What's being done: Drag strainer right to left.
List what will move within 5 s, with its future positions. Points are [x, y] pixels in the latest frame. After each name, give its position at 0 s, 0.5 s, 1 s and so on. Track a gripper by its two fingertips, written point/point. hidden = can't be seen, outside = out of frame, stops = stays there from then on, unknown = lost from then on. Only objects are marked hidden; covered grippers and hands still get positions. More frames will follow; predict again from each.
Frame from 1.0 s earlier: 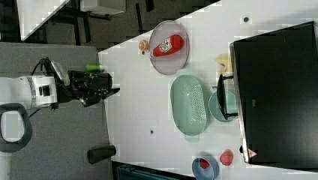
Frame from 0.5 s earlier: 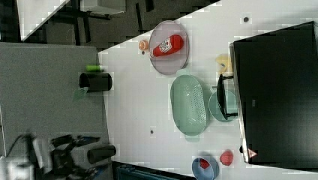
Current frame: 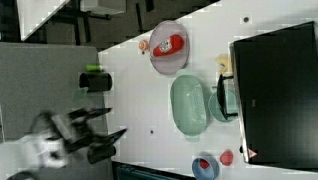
green oval strainer: [189, 105] [189, 105] [189, 105] [188, 107] [186, 108] [176, 108] [166, 109] [160, 109] [155, 108] [149, 107] [142, 109]
black robot gripper: [112, 108]/[127, 129] [147, 100]/[157, 120] [179, 92]/[185, 112] [183, 94]/[187, 114] [185, 97]/[187, 116] [175, 98]/[177, 116] [165, 99]/[167, 117] [156, 101]/[159, 118] [152, 100]/[154, 117] [148, 99]/[149, 116] [141, 101]/[142, 117]

